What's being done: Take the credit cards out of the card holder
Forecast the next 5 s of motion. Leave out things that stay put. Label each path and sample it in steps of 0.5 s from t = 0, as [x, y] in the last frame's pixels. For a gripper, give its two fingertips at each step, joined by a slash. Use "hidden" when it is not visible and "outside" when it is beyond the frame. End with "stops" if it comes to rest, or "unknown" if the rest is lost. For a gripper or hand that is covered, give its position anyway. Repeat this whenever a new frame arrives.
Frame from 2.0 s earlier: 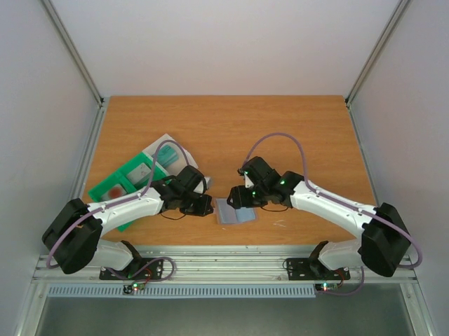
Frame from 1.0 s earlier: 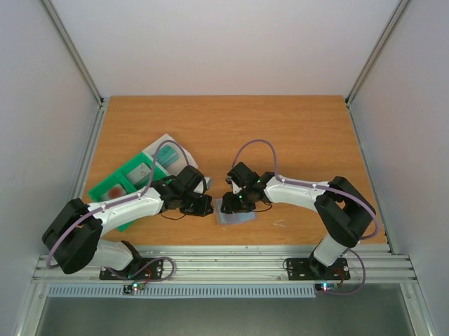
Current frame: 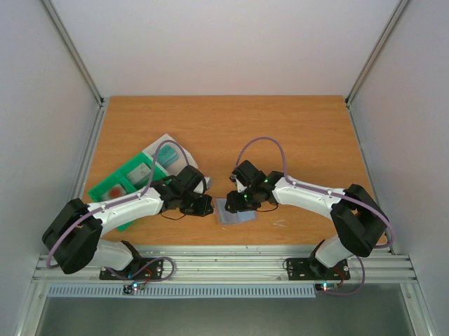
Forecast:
robot's left gripper: [212, 211]/[212, 211] [212, 211]/[212, 211] [212, 211]/[212, 211] [212, 211]/[212, 211] [212, 211]/[212, 211] [212, 211]/[212, 211] [211, 210]/[211, 210] [201, 208]/[207, 209] [208, 200]/[218, 200] [211, 207]/[223, 204] [212, 207]/[224, 203]
robot's right gripper: [226, 209]/[236, 207] [223, 211]/[236, 209] [226, 212]/[238, 210] [249, 203]/[258, 201] [228, 207]/[240, 205] [223, 216]/[234, 214] [224, 217]/[232, 215] [231, 218]/[235, 217] stops

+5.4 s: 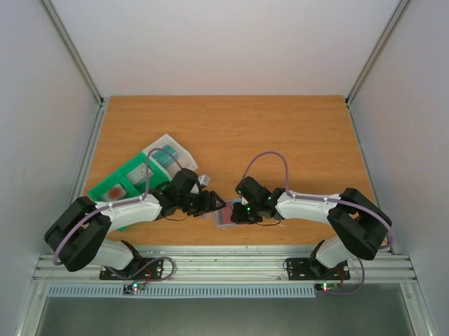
robot's left gripper: [213, 209]/[225, 205] [215, 208]/[226, 205] [214, 209]/[227, 204] [214, 206]/[228, 202] [215, 206]/[229, 202] [219, 206]/[229, 202] [220, 209]/[227, 205] [223, 208]/[230, 204] [232, 206]/[239, 203] [230, 208]/[237, 206] [223, 208]/[230, 205]
robot's right gripper: [231, 219]/[235, 219] [232, 219]/[233, 219] [232, 218]/[232, 218] [232, 218]/[232, 218] [232, 218]/[232, 218] [231, 218]/[232, 218] [233, 215]/[236, 215] [246, 211]/[250, 211] [247, 213]/[251, 213] [250, 212]/[254, 212] [244, 209]/[247, 209]

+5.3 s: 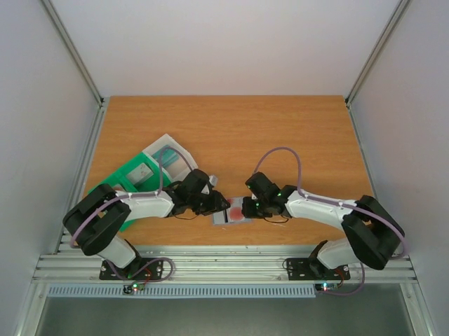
white card with red circles: [235, 209] [235, 208] [233, 208] [225, 206] [218, 199] [219, 192] [223, 190] [227, 189] [231, 191] [229, 206] [228, 216]
robot's left gripper: [223, 208]/[230, 206] [226, 208]/[231, 207] [230, 206]/[230, 206] [222, 205]/[222, 205] [212, 197]/[212, 197] [214, 189]/[214, 189] [219, 187]/[219, 187] [220, 189]/[220, 189] [221, 192]/[222, 192] [212, 208]/[212, 213] [211, 215]/[211, 218]
robot's right gripper: [243, 212]/[246, 212] [244, 212]/[246, 212] [244, 212]/[246, 212] [244, 212]/[246, 212] [244, 208]/[248, 209] [240, 194]/[250, 196] [232, 194]/[240, 197] [231, 195]/[238, 198] [236, 200]/[236, 200] [240, 215]/[240, 215] [239, 224]/[239, 224]

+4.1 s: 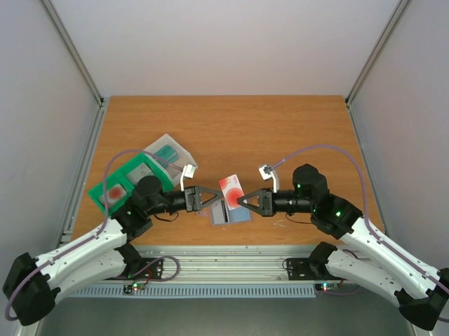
white card with red circles: [232, 192] [227, 211] [228, 217] [227, 214] [226, 209] [224, 213] [222, 207] [204, 189] [155, 173] [132, 184] [115, 193]
robot's left gripper: [220, 194]/[221, 195] [211, 211]/[211, 216] [211, 215]/[211, 218] [211, 213]/[211, 218] [206, 206]/[207, 213] [206, 207]/[208, 212] [210, 208]/[210, 208] [195, 189]/[195, 189] [152, 176]/[152, 176] [114, 177]/[114, 177] [105, 189]/[105, 189]
robot's right gripper: [238, 202]/[238, 202] [238, 218]/[238, 218] [239, 224]/[239, 224] [237, 223]/[237, 223] [236, 217]/[236, 217] [234, 220]/[234, 220] [233, 220]/[233, 218] [235, 214]/[243, 203] [236, 213]/[246, 204] [241, 216]/[250, 205] [242, 217]/[252, 207]

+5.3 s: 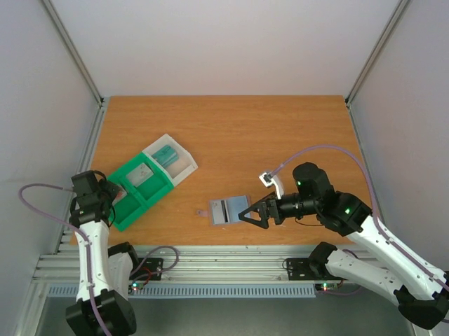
robot's left gripper: [107, 189]/[108, 188] [110, 185]/[110, 185] [109, 185]/[109, 185] [109, 188]/[109, 187] [102, 189]/[106, 184] [99, 186]/[105, 178] [112, 186]/[112, 186] [108, 190]/[108, 190] [100, 188]/[109, 176] [117, 180]/[130, 163] [161, 184]/[169, 178]
robot's right gripper: [240, 217]/[251, 208] [241, 218]/[252, 208] [240, 217]/[251, 207] [241, 218]/[251, 208] [242, 218]/[251, 208] [242, 219]/[252, 208] [240, 217]/[250, 207] [239, 217]/[250, 207] [240, 214]/[254, 205] [236, 208]/[255, 204] [231, 209]/[236, 208]

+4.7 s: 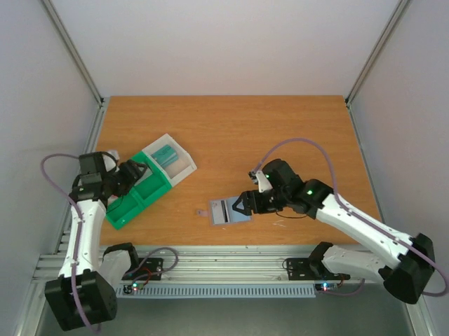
robot's left gripper: [136, 178]/[146, 167] [171, 193]/[179, 188] [190, 206]/[196, 203] [201, 206]/[205, 205] [210, 208]/[212, 206] stops
robot's right gripper: [233, 208]/[248, 206] [228, 208]/[232, 208] [225, 211]/[229, 211] [224, 212]/[227, 212] [224, 212]/[227, 212] [224, 212]/[229, 212] [227, 212]/[232, 213] [226, 213]/[229, 213] [229, 212]/[229, 212] stops

